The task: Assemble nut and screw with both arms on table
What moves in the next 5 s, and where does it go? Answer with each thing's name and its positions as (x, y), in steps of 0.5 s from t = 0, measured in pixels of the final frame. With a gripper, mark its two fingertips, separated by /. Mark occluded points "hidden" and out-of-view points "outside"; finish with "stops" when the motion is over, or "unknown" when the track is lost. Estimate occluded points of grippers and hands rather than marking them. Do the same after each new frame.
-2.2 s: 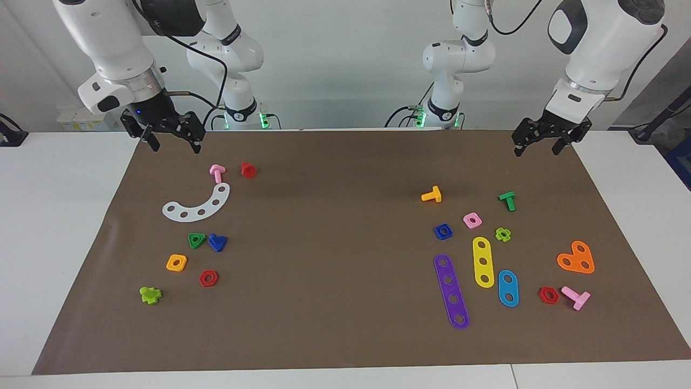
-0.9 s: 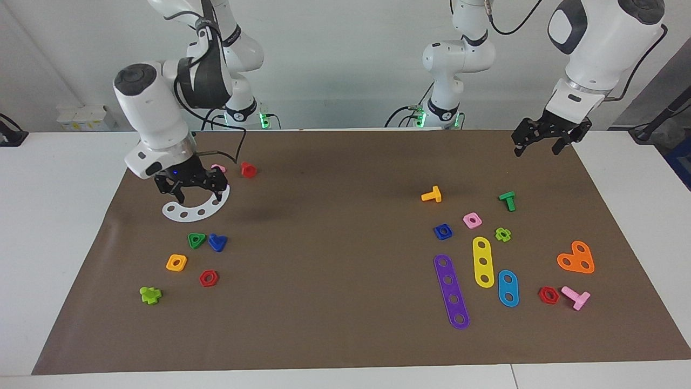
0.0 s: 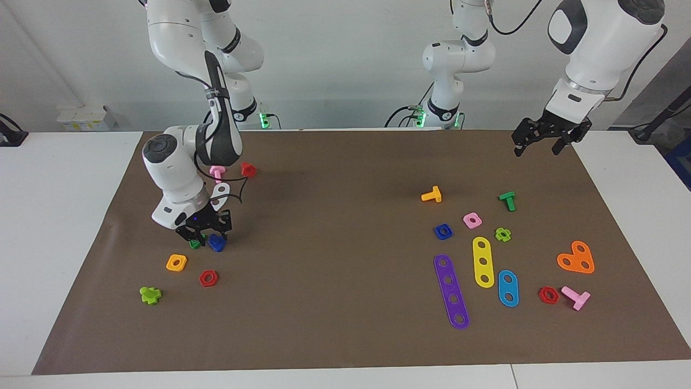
blue triangle-head screw: (217, 243) (217, 243) (217, 243) (272, 238) (328, 234) (356, 244) (362, 247) stops
robot's left gripper: (520, 153)/(555, 151) (520, 153)/(555, 151) (520, 153)/(555, 151) (520, 153)/(555, 151) (520, 153)/(555, 151) (518, 153)/(553, 151) (515, 153)/(550, 151) (497, 167)/(529, 167) (460, 206)/(488, 202) (443, 220)/(466, 213) (436, 234)/(456, 227)
robot's right gripper: (204, 244)/(225, 238) (209, 242)/(221, 239) (212, 242)/(219, 240) (244, 236)/(251, 235) (324, 231)/(331, 230) (352, 242)/(358, 242) (357, 242)/(364, 242) (336, 240)/(368, 239) (253, 221)/(288, 227) (182, 200)/(218, 207) (143, 163)/(181, 168)

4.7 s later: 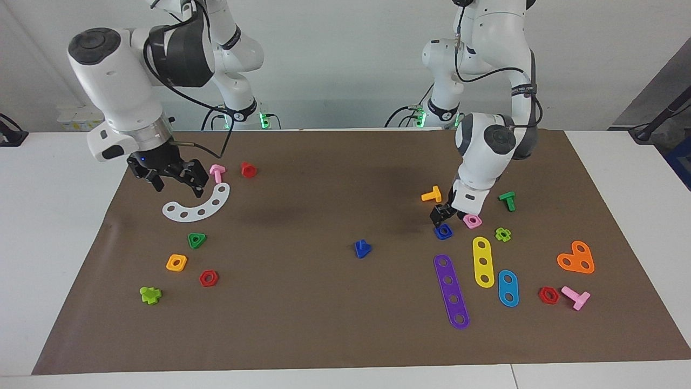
blue square nut: (443, 231) (443, 231) (444, 231) (447, 230) (449, 231) (426, 227) (397, 227) (381, 234) (368, 240) (363, 242) (363, 244)
robot's left gripper: (438, 225)/(459, 217) (435, 237)/(455, 229) (437, 236)/(453, 230) (440, 233)/(453, 228) (443, 234)/(455, 229) (422, 230)/(436, 225) (388, 228)/(401, 223) (373, 239)/(387, 234) (361, 240)/(376, 236) (356, 241)/(370, 237) (357, 243)/(370, 239)
robot's right gripper: (163, 190)/(200, 195) (139, 151)/(177, 156) (141, 145)/(180, 148) (140, 139)/(180, 142) (143, 148)/(183, 151) (149, 148)/(188, 151) stops

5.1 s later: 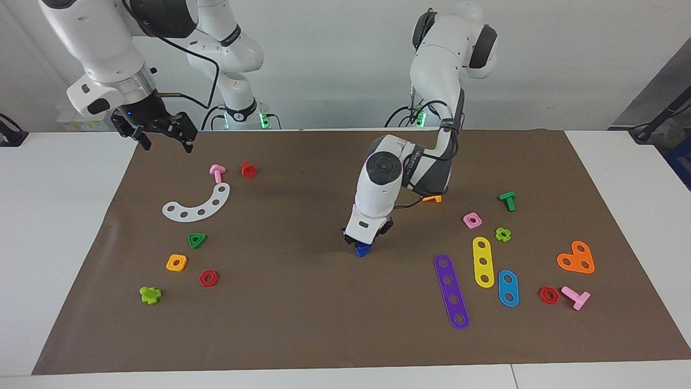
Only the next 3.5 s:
robot's left gripper: (356, 244)/(370, 240) (356, 248)/(370, 244) (358, 248)/(372, 244) (352, 248)/(380, 239) (381, 245)/(410, 233) (451, 205)/(483, 198) (512, 183)/(545, 179) (522, 151)/(556, 149)

